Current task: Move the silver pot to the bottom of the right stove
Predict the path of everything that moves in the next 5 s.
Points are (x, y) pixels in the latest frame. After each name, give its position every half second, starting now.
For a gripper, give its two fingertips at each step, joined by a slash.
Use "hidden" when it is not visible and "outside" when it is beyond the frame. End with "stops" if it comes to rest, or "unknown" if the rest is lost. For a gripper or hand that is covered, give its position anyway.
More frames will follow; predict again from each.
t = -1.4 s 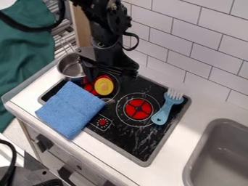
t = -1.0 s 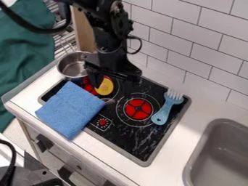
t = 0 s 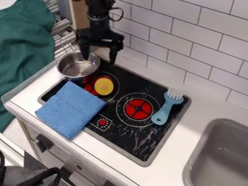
silver pot: (78, 66) (78, 66) (79, 66) (77, 67) (70, 52) (78, 56) (102, 86) (123, 111) (131, 126) (134, 133) (134, 134)
black robot gripper: (86, 60)/(112, 64) (86, 71)/(110, 73) (91, 72)/(103, 73) (94, 72)/(99, 72) (90, 55)/(96, 54) (102, 62)/(109, 62) (126, 93)/(134, 93) (147, 118)/(154, 117) (154, 132)/(161, 129) (151, 135)/(165, 131) (139, 115)/(160, 115)

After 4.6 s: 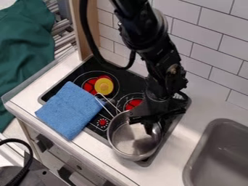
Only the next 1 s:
black robot gripper: (149, 134)/(166, 130) (136, 110)/(159, 112) (123, 86)/(152, 93)

